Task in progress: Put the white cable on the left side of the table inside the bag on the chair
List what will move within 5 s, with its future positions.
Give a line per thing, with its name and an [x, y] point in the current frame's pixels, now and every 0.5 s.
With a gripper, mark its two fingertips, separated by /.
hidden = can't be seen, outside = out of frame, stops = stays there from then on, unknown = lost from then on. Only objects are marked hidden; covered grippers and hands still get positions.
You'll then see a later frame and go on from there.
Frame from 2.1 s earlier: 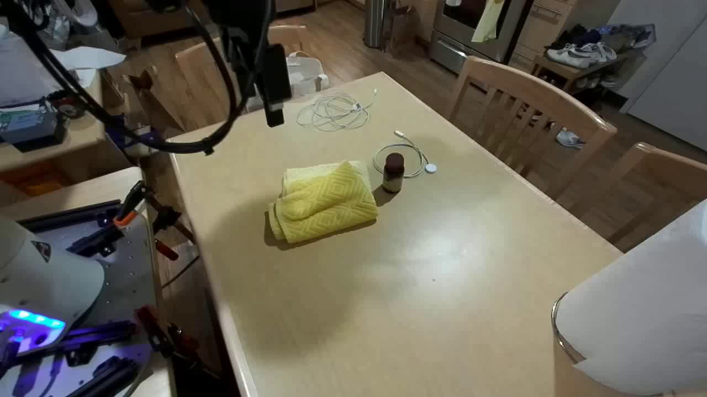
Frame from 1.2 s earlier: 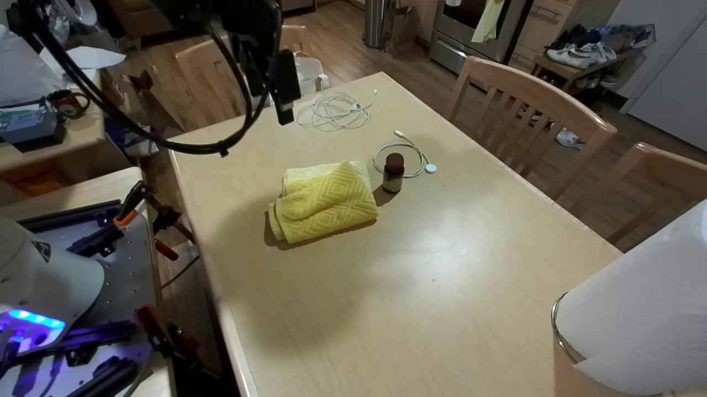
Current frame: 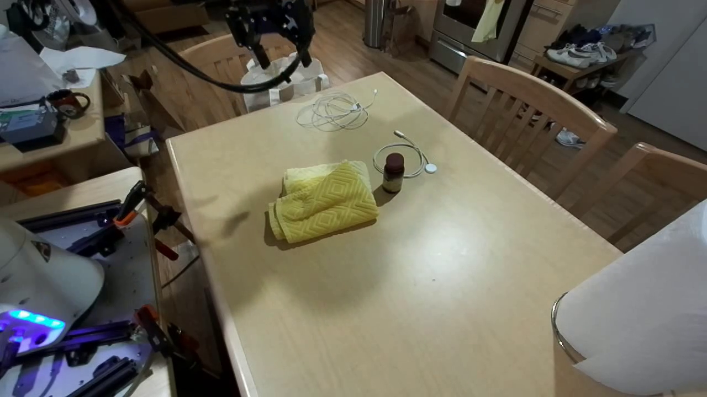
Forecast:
gripper: [307, 66]/[269, 67] [315, 66]/[280, 76] [314, 69]/[279, 79] [309, 78]/[279, 89] [315, 87]/[288, 98] [318, 102]/[292, 112] [329, 108]/[304, 119] [330, 110]/[313, 118] [332, 113]/[311, 122] [327, 116]/[319, 119] [325, 113]/[325, 113]

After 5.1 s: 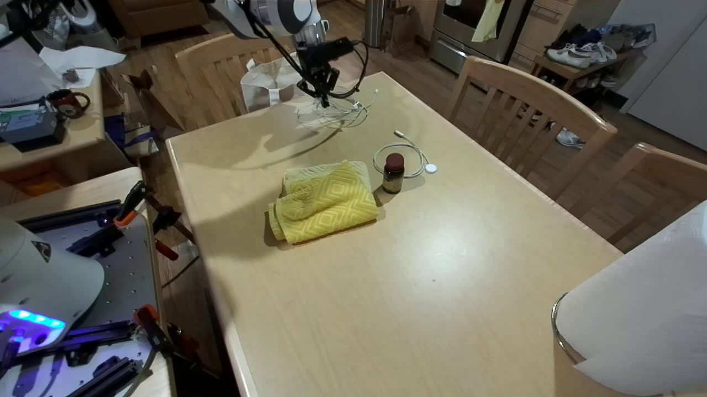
white coiled cable: [335, 111] [334, 82] [332, 43] [320, 13] [292, 20] [284, 52] [276, 69] [267, 75] [264, 70] [263, 60] [272, 63]
gripper: [327, 106]/[326, 107] [331, 59]/[330, 59] [327, 13]/[326, 14] outside outside [274, 33]/[273, 34] [261, 56]/[260, 56] [253, 73]/[252, 73] [256, 65]/[256, 65] [252, 46]/[252, 46] [261, 53]/[261, 53]

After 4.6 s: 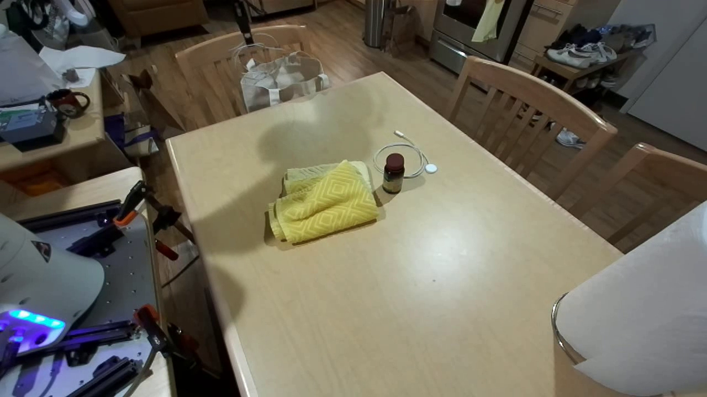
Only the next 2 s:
white coiled cable: [263, 58] [274, 65] [275, 68] [278, 81] hidden
gripper: [252, 46]/[252, 46] [265, 55]/[265, 55] [270, 56]/[270, 57] [258, 55]/[260, 57] [276, 38]/[275, 43]

